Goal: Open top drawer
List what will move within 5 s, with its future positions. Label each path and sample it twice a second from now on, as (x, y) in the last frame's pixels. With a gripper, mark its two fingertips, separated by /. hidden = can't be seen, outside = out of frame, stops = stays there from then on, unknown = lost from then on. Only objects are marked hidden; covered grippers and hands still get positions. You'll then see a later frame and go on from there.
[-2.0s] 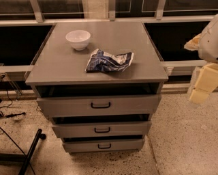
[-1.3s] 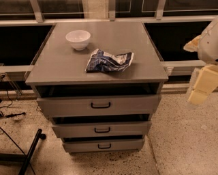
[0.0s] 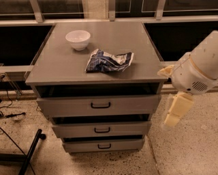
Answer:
robot gripper: (158, 73)/(166, 129) (147, 79)/(154, 135) (137, 85)/(140, 140) (129, 89)/(134, 143) (120, 91)/(126, 143) (111, 92)/(117, 142) (101, 94)/(108, 141) (98, 94)/(105, 139) (97, 101)/(102, 133) (97, 104)/(101, 130) (97, 93)/(104, 138)

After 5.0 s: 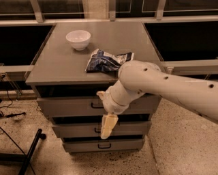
robot gripper: (97, 93)/(104, 138) (95, 94)/(101, 134) (93, 101)/(97, 126) (94, 100)/(98, 125) (95, 100)/(98, 124) (96, 101)/(99, 124) (97, 103)/(99, 123) (98, 104)/(100, 121) (99, 104)/(100, 119) (100, 106)/(100, 117) (100, 109)/(100, 115)

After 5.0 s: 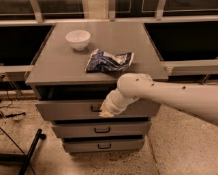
gray top drawer: (99, 102) (99, 103) (99, 103) (99, 105) (99, 107) (99, 109) (99, 113) (99, 113) (99, 113) stops
robot gripper: (100, 109)/(100, 115) (101, 110)/(101, 116) (101, 112)/(102, 117) (101, 114)/(102, 119) (100, 118)/(101, 124) (100, 123)/(101, 129) (101, 132)/(102, 138) (101, 132)/(101, 138) (100, 132)/(101, 137) (100, 130)/(101, 137) (100, 127)/(100, 137)

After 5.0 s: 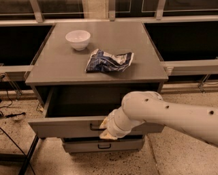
gray top drawer: (99, 111) (99, 112) (99, 113) (99, 112) (99, 111) (99, 107) stops
robot gripper: (100, 127)/(100, 137) (100, 131)/(101, 138) (100, 132)/(101, 138) (100, 130)/(101, 142) (100, 125)/(103, 153) (103, 114)/(106, 162) (105, 111)/(106, 162) (104, 110)/(105, 161) (102, 106)/(105, 156) (102, 101)/(105, 148) (102, 99)/(106, 145)

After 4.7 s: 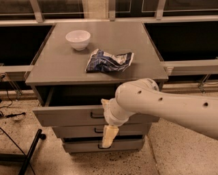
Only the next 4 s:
gray top drawer: (99, 105) (99, 105) (99, 105) (99, 105) (99, 106) (99, 107) (99, 109) (99, 111) (99, 113)
robot gripper: (102, 100)/(106, 147) (103, 99)/(106, 144) (104, 101)/(106, 144) (105, 102)/(106, 144) (106, 103)/(107, 146) (108, 107)/(108, 150) (110, 110)/(109, 153) (113, 113)/(112, 157) (117, 118)/(118, 163)

